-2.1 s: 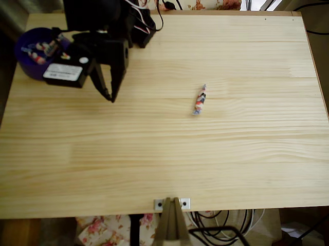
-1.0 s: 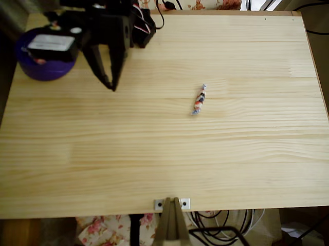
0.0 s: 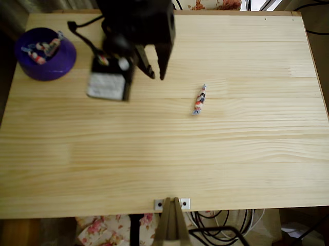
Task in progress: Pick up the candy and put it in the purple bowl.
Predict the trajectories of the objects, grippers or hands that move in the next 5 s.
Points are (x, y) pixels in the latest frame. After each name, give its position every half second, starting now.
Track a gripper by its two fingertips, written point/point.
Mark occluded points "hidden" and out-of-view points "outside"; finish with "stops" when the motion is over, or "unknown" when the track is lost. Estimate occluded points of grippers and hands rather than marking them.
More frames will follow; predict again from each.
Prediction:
wrapped candy: (200, 100) (200, 100) (200, 100) (200, 100) (200, 100) (202, 101) (203, 101) (201, 103) (167, 111) (79, 118) (18, 101)
gripper: (160, 80)/(156, 79) (189, 71)/(182, 69) (210, 73)/(202, 72) (220, 89)/(201, 87) (217, 106)/(198, 103) (210, 104)/(196, 101) (208, 103)/(203, 102) (207, 102)/(202, 101) (176, 111)/(171, 110) (88, 120)/(82, 117) (20, 106)/(17, 102)

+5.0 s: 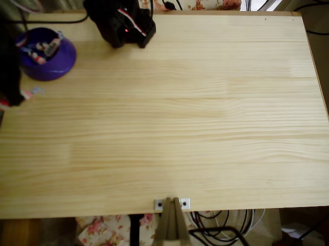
wrapped candy: (14, 100) (2, 63) (5, 45) (11, 36) (18, 34) (26, 33) (35, 34) (46, 40) (46, 40) hidden (46, 40)
gripper: (16, 104)/(13, 100) outside (6, 51)/(4, 46) (10, 36)/(9, 31) (32, 31)/(30, 26) (37, 35)/(35, 31) (35, 35)/(32, 25) (33, 39)/(29, 26) (12, 61)/(12, 61) (67, 93)/(67, 93) (118, 91)/(118, 91)

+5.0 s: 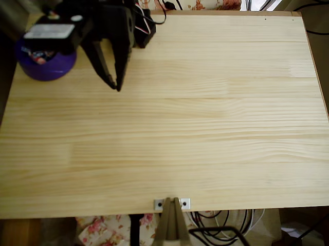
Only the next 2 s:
gripper: (118, 91)/(118, 91) (120, 95)/(120, 95) (125, 97)/(125, 97) stops

